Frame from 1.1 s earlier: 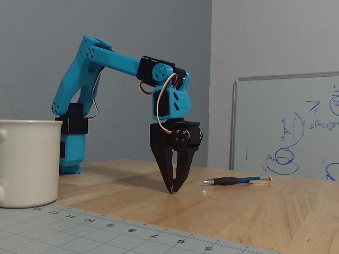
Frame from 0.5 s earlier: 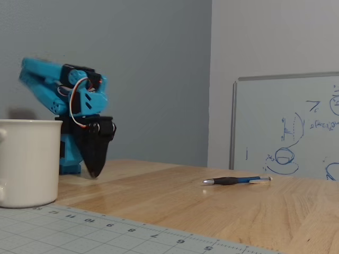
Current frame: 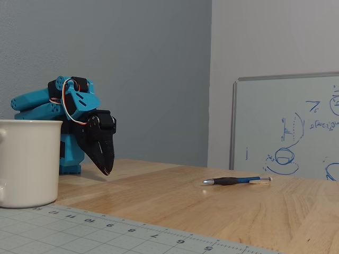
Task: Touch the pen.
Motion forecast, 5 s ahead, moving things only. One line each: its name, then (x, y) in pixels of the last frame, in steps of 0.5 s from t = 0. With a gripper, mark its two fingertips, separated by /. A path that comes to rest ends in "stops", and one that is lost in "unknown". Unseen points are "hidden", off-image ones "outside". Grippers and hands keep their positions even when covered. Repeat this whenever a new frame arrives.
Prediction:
blue pen with black grip: (238, 181) (238, 181) (238, 181) (238, 181) (238, 181) (238, 181) (238, 181) (239, 181) (244, 182) (246, 183) (246, 184)
black robot gripper: (106, 175)/(109, 174) (106, 175)/(109, 174) (106, 175)/(109, 174) (110, 164)/(112, 161) (133, 135)/(136, 132) (174, 132)/(178, 128) (220, 152)/(224, 149) (222, 163)/(226, 160) (217, 177)/(220, 174) (215, 183)/(218, 180) (223, 174)/(227, 171)

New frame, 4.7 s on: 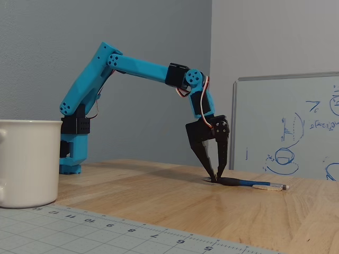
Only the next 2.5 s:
black robot gripper: (215, 183)/(218, 179) (228, 168)/(232, 165) (225, 172)/(229, 170) (223, 178)/(227, 175) stops

